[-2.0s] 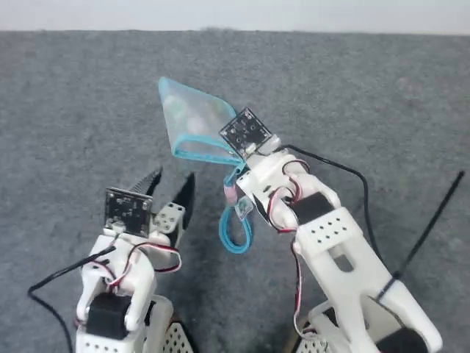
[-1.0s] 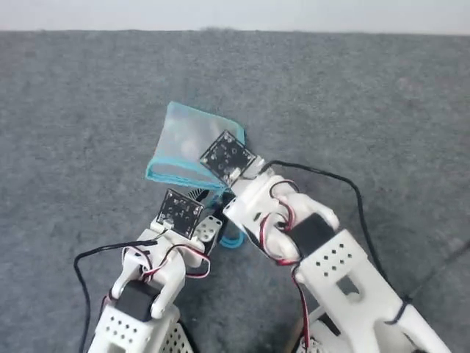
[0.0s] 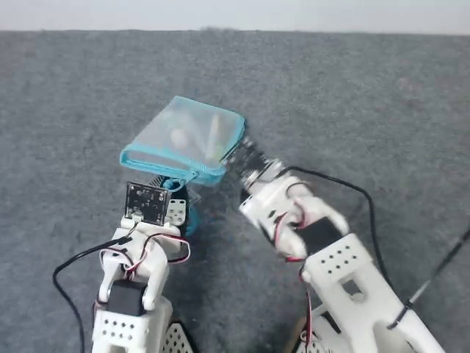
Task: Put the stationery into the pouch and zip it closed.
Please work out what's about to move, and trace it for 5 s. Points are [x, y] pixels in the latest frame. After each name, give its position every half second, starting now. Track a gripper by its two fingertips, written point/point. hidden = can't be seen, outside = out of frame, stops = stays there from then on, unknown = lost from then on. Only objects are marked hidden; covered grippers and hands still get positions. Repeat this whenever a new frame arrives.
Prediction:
blue mesh zipper pouch: [186, 141] [186, 141] [186, 141] [191, 140] [205, 137] [201, 139] [199, 136] stops
left gripper: [166, 173]/[171, 174] [166, 173]/[171, 174] [166, 173]/[171, 174] [164, 172]/[169, 173] [153, 168]/[158, 169] [146, 166]/[151, 167] stops
right gripper: [239, 193]/[245, 184] [216, 185]/[229, 166] [199, 178]/[216, 155] [213, 172]/[220, 164] [242, 167]/[246, 163] [274, 171]/[279, 165] [234, 184]/[245, 168] [222, 183]/[241, 158] [230, 185]/[252, 160] [226, 188]/[250, 164] [207, 179]/[228, 152]

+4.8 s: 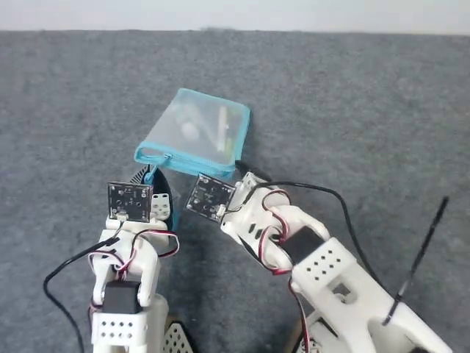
blue mesh zipper pouch: [197, 135] [197, 135] [201, 133] [208, 132] [218, 132] [227, 131] [236, 129] [245, 128] [254, 138] [260, 144] [260, 144]
left gripper: [148, 165]/[152, 166] [148, 165]/[152, 166] [151, 166]/[156, 167] [154, 166]/[159, 167] [157, 166]/[162, 167] [162, 167]/[171, 169] [169, 170]/[181, 172] [175, 172]/[192, 175] [177, 171]/[203, 176] [160, 166]/[193, 169] [135, 172]/[168, 170]
right gripper: [213, 187]/[235, 161] [197, 167]/[217, 139] [208, 163]/[219, 149] [223, 159]/[228, 154] [245, 153]/[249, 149] [258, 150]/[263, 146] [270, 147]/[275, 144] [282, 144]/[286, 141] [287, 166]/[293, 162] [293, 189]/[299, 185] [302, 211]/[308, 207]

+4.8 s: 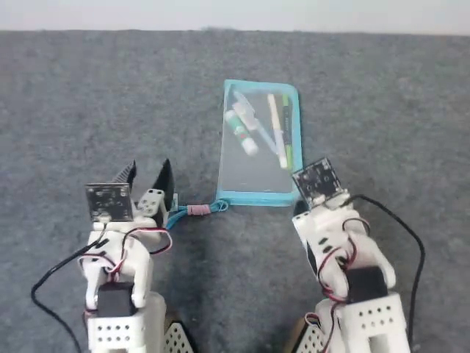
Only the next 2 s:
left gripper: [134, 160]/[167, 158] [135, 190]/[168, 189] [137, 220]/[169, 219] [135, 226]/[155, 226] [134, 232]/[141, 232]
right gripper: [297, 204]/[303, 199] [308, 222]/[314, 219] [319, 241]/[325, 238] [324, 244]/[330, 241] [329, 246]/[335, 244]

